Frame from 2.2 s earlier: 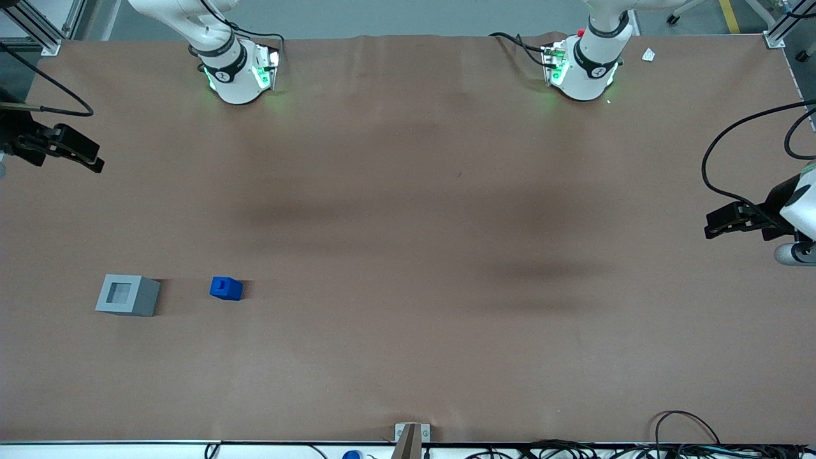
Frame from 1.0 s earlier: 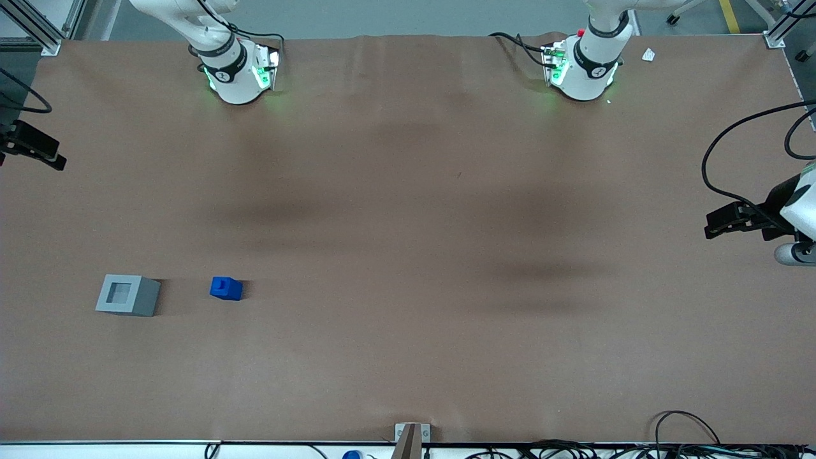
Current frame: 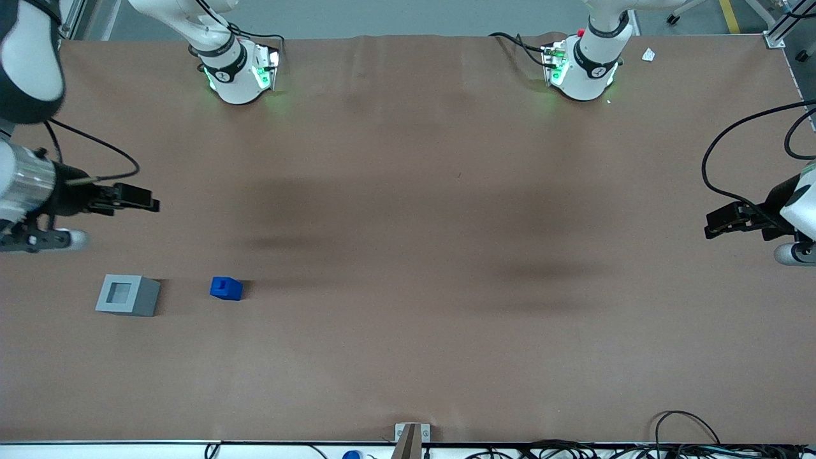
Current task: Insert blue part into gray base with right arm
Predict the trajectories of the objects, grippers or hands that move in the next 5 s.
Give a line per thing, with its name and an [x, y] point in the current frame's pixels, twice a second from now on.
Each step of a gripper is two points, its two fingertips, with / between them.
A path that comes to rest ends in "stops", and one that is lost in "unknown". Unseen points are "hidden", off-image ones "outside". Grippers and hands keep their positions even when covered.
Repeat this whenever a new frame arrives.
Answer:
blue block part: [226, 288] [226, 289] [226, 289] [226, 289] [226, 289] [226, 289] [227, 290] [172, 282] [119, 276] [104, 282] [102, 288]
gripper: [117, 211]/[158, 207] [171, 267]/[210, 262] [191, 286]/[226, 286] [204, 291]/[237, 292] [208, 289]/[236, 290] [213, 283]/[236, 285] [217, 284]/[235, 285] [170, 279]/[189, 280] [100, 270]/[121, 270] [87, 278]/[107, 279] [91, 283]/[111, 285]

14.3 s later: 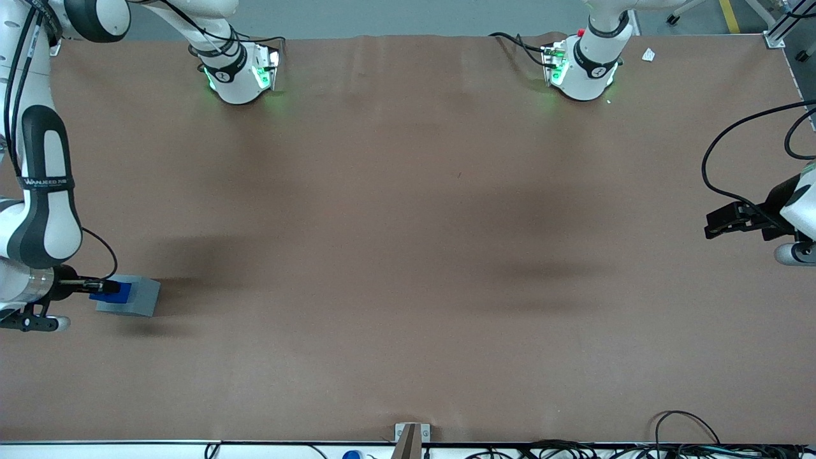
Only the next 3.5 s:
gripper: [99, 287]/[118, 288] [98, 289]/[117, 290] [99, 289]/[118, 290] [96, 289]/[121, 290] [85, 291]/[120, 293] [49, 278]/[88, 281] [10, 225]/[58, 227] [29, 191]/[78, 194]

